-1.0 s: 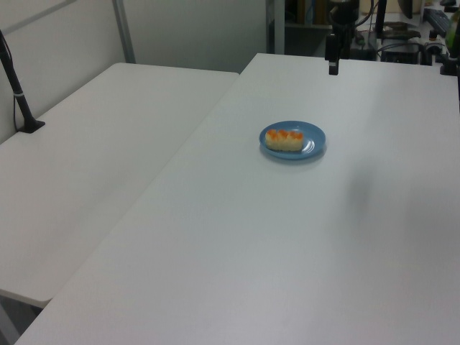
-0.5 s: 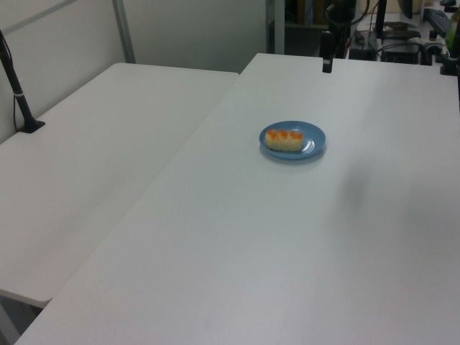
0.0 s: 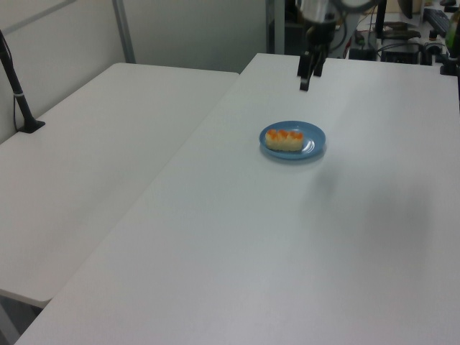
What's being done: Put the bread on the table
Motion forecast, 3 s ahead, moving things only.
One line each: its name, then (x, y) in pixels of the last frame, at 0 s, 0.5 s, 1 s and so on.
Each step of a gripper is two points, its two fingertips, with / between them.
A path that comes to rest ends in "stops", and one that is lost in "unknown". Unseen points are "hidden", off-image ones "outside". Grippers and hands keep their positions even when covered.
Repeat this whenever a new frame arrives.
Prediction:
yellow bread with orange crust: (284, 140) (284, 140) (285, 138) (296, 126) (352, 123) (381, 142) (383, 144)
gripper: (317, 78)/(305, 91) (289, 117)/(277, 132) (286, 131)/(279, 145) (292, 120)/(289, 127) (356, 122)/(355, 130) (378, 132)/(379, 146) (370, 107)/(369, 123)

